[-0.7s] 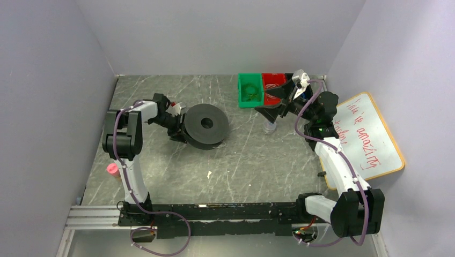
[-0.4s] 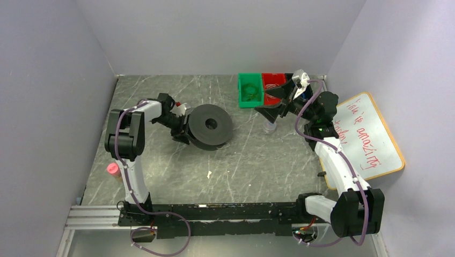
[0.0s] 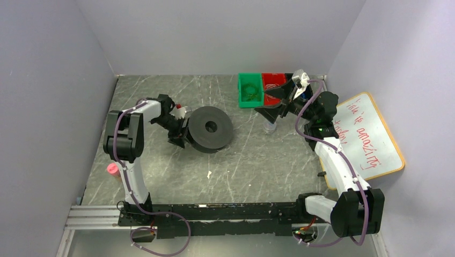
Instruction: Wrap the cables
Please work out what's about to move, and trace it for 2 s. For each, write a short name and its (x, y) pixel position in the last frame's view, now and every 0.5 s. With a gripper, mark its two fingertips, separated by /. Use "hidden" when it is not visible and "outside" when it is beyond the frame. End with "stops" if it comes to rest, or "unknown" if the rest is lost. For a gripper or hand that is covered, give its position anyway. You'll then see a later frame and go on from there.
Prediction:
dark gray cable spool: (210, 129) (213, 132) (221, 138) stops
robot's left gripper: (184, 147)/(194, 145) (179, 147)/(191, 146) (189, 149)/(198, 144) (170, 131)/(183, 129) (151, 116)/(168, 124)
robot's right gripper: (255, 107)/(264, 92) (255, 108)/(263, 92) (255, 108)/(263, 92) (256, 114)/(265, 97) (271, 122)/(287, 107)

